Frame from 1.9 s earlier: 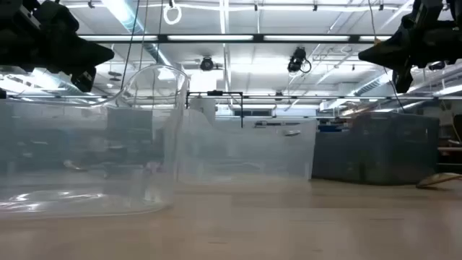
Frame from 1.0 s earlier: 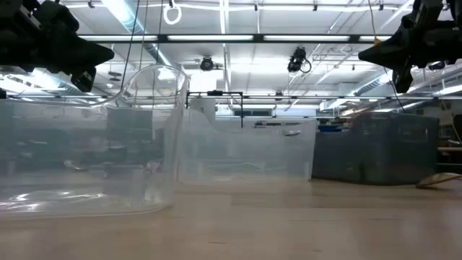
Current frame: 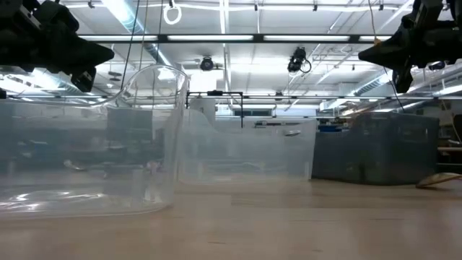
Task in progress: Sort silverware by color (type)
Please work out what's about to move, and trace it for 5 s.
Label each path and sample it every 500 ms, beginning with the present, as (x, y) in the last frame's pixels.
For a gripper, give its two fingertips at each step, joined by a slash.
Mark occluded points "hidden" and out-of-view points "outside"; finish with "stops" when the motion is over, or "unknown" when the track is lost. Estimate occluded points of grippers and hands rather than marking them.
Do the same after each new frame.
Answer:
dark gray plastic bin: (375, 148) (375, 148) (375, 148) (375, 148) (375, 148) (375, 148) (375, 148) (375, 148) (373, 140) (371, 131) (366, 142)
robot's left gripper: (113, 55)/(111, 53) (116, 37)/(115, 35) (115, 8)/(114, 7) (133, 27)/(133, 26) (153, 38)/(153, 38) (155, 40)/(156, 33) (152, 45)/(152, 39) (146, 47)/(144, 41) stops
robot's right gripper: (359, 57)/(359, 58) (358, 43)/(358, 44) (357, 35)/(357, 35) (341, 61)/(341, 61) (339, 64)/(339, 64) (340, 80)/(341, 80) (374, 107)/(380, 107) (399, 132)/(407, 130) (403, 156)/(414, 154) (409, 172)/(420, 170) (400, 167)/(411, 166)

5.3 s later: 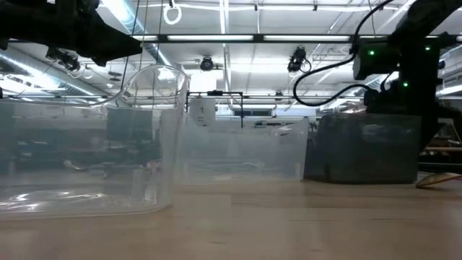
purple metallic spoon: hidden hidden hidden hidden hidden hidden (347, 96) (336, 111) (328, 121) hidden hidden
robot's right gripper: (402, 159)/(413, 158) (404, 169)/(414, 168) (416, 178)/(421, 178) (417, 171)/(418, 171) (387, 139)/(387, 140) (356, 104)/(357, 104) (332, 94)/(333, 94) (325, 111)/(325, 111) (329, 125)/(329, 125) (333, 142)/(333, 142) (328, 147)/(336, 146)

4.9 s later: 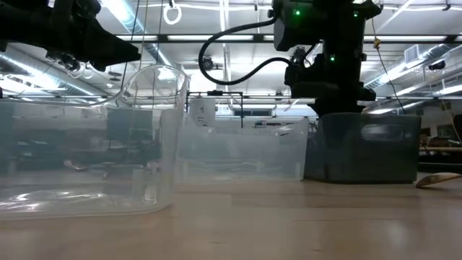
robot's left gripper: (141, 56)/(138, 51) (141, 56)/(138, 51) (137, 64)/(132, 60) (140, 91)/(137, 86) (129, 118)/(129, 115) (146, 83)/(142, 80) (140, 69)/(135, 66) (128, 76)/(121, 72) (130, 79)/(126, 74) (131, 77)/(126, 73) (132, 75)/(127, 70)
robot's right gripper: (329, 147)/(335, 146) (323, 128)/(332, 129) (316, 111)/(324, 113) (310, 107)/(317, 108) (284, 90)/(288, 92) (265, 87)/(270, 89) (244, 96)/(250, 98) (232, 117)/(239, 119) (238, 121)/(244, 123) (255, 133)/(259, 134) (268, 148)/(269, 147)

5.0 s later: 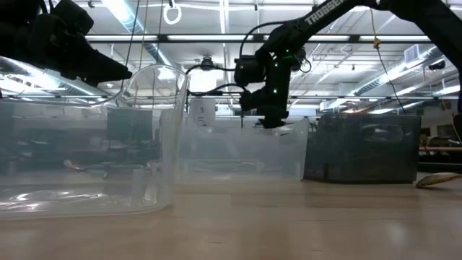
purple metallic spoon: hidden hidden hidden hidden hidden hidden (273, 118) (291, 101) (302, 91) (313, 88) (342, 97)
robot's right gripper: (268, 148)/(269, 147) (274, 162)/(273, 161) (278, 170)/(277, 169) (279, 171)/(279, 170) (273, 156)/(272, 156) (267, 139)/(266, 138) (269, 119)/(269, 118) (297, 102)/(296, 102) (305, 94)/(305, 94) (310, 88)/(310, 88) (340, 91)/(340, 91)

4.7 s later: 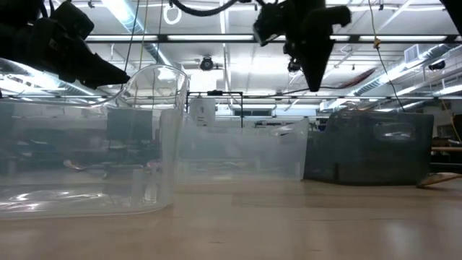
purple metallic spoon: (318, 87) (359, 104) (369, 123) (365, 139) hidden hidden hidden hidden hidden hidden hidden
robot's left gripper: (130, 79)/(126, 75) (130, 79)/(126, 75) (130, 79)/(126, 75) (130, 79)/(126, 75) (130, 79)/(126, 75) (130, 79)/(126, 75) (130, 79)/(126, 75) (130, 80)/(126, 76) (123, 100)/(123, 95) (123, 123)/(126, 119) (145, 127)/(150, 125)
robot's right gripper: (318, 90)/(318, 90) (353, 100)/(353, 100) (348, 123)/(348, 123) (347, 138)/(347, 138) (350, 143)/(354, 143) (315, 111)/(318, 112) (259, 95)/(261, 97) (243, 116)/(246, 118) (236, 117)/(240, 118) (234, 101)/(238, 102) (244, 92)/(247, 92)

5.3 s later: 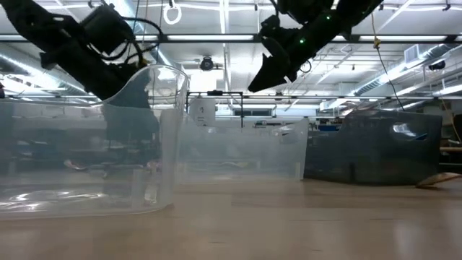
silver spoon: hidden hidden hidden hidden hidden hidden hidden hidden (192, 109) (203, 104) (211, 114)
robot's left gripper: (157, 130)/(162, 128) (175, 146)/(181, 145) (195, 150)/(200, 151) (200, 165)/(206, 165) (194, 173)/(197, 174) (190, 163)/(192, 163) (188, 151)/(190, 151) (187, 131)/(189, 130) (179, 109)/(181, 107) (191, 113)/(195, 111) (216, 123)/(221, 122)
robot's right gripper: (250, 89)/(252, 90) (251, 95)/(254, 97) (247, 90)/(250, 92) (245, 86)/(247, 89) (244, 85)/(246, 87) (246, 87)/(247, 89) (246, 87)/(248, 90) (249, 92)/(251, 94) (264, 84)/(266, 86) (268, 75)/(270, 77) (269, 76)/(270, 78)

